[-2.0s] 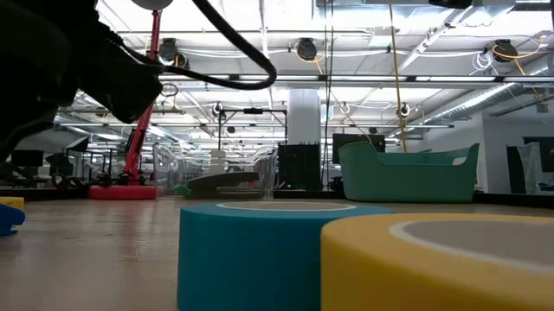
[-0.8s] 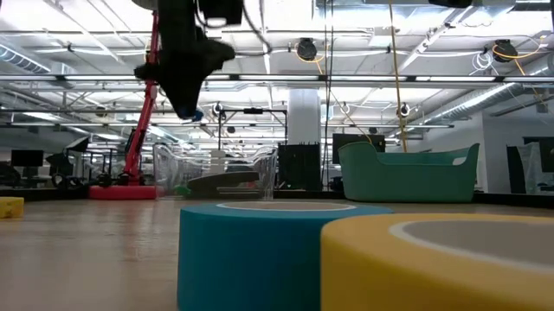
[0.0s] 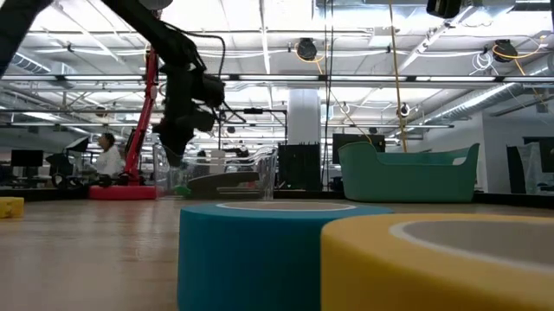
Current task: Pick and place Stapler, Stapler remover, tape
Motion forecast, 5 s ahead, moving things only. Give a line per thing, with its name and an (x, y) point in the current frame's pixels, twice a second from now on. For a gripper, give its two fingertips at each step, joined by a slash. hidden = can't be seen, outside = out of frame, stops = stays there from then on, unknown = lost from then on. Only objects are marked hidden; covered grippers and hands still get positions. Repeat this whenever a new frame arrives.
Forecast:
robot's left gripper: (174, 165)/(176, 165) (183, 187)/(184, 188) (188, 181)/(192, 184) (186, 180)/(191, 182) (186, 180)/(191, 184) (180, 180)/(188, 182) (187, 164)/(195, 164) (212, 106)/(221, 96) (207, 44)/(227, 18) outside (67, 45)/(89, 4)

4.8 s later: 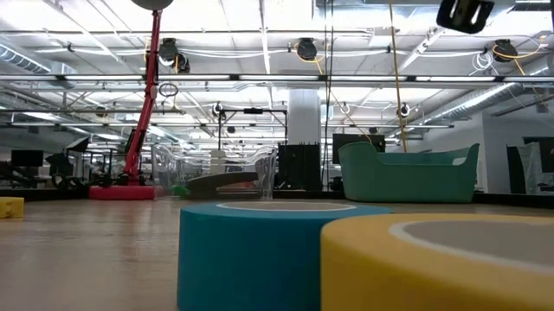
blue tape roll: (286, 263) (286, 263) (286, 263) (286, 263) (288, 258) (288, 257) (238, 216) (298, 113) (340, 15) hidden hidden
robot's left gripper: outside (230, 106)/(270, 54) (228, 136)/(260, 98) (218, 186)/(258, 146) (221, 211)/(253, 200) (218, 212)/(250, 195) (199, 238)/(217, 236) (316, 165)/(324, 161) (345, 17)/(349, 12) outside outside
robot's right gripper: outside outside/(506, 12) outside/(527, 22) outside/(509, 28) outside/(503, 24) outside/(502, 23) outside/(495, 22) outside/(490, 14) outside outside outside

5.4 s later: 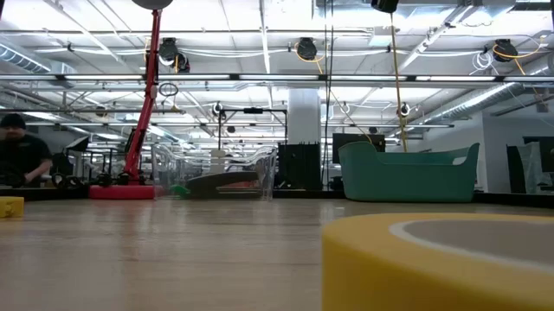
blue tape roll: hidden hidden hidden (375, 52) (396, 89) (419, 131) (425, 154) hidden hidden hidden hidden
robot's right gripper: outside outside outside outside (393, 85)/(395, 88) (409, 127)/(411, 129) (418, 153)/(421, 154) (416, 170)/(418, 170) (416, 175)/(420, 175) (419, 178)/(427, 177) (393, 144)/(403, 148)

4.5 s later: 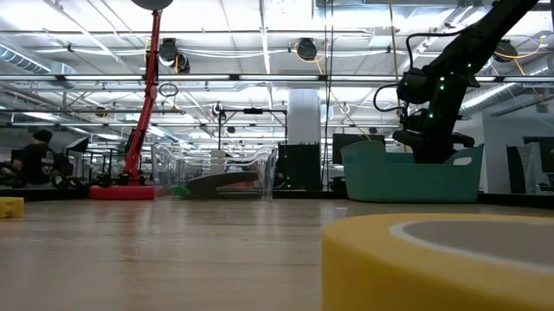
robot's right gripper: (419, 178)/(427, 177) (393, 144)/(403, 148) (378, 67)/(381, 79) outside/(394, 19) outside outside outside outside outside stops

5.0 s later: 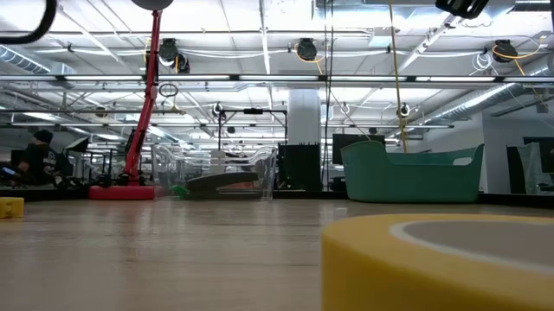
mint green stapler: hidden hidden (92, 157) (229, 105) (216, 120) (216, 145) (223, 160) (229, 169) (230, 175) (230, 175) (229, 180)
robot's left gripper: outside outside (59, 159)/(96, 146) (232, 95)/(246, 88) (207, 112)/(216, 110) (208, 136)/(213, 136) (224, 154)/(227, 155) (225, 168)/(228, 169) stops
robot's right gripper: outside outside outside outside outside outside/(399, 3) outside/(381, 11) outside/(374, 17) outside/(371, 7) stops

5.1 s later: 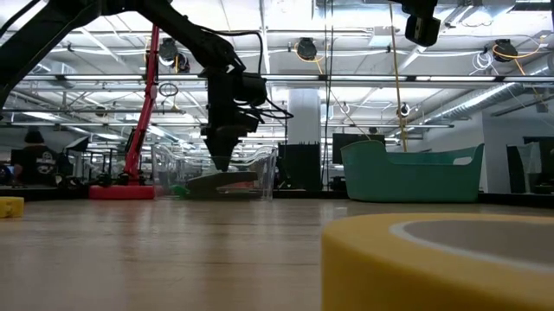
robot's left gripper: (221, 169)/(226, 171) (220, 148)/(225, 149) (245, 121)/(255, 113) (272, 61)/(295, 37) outside outside outside outside outside outside outside
robot's right gripper: outside/(371, 6) outside/(372, 2) outside outside outside outside stops

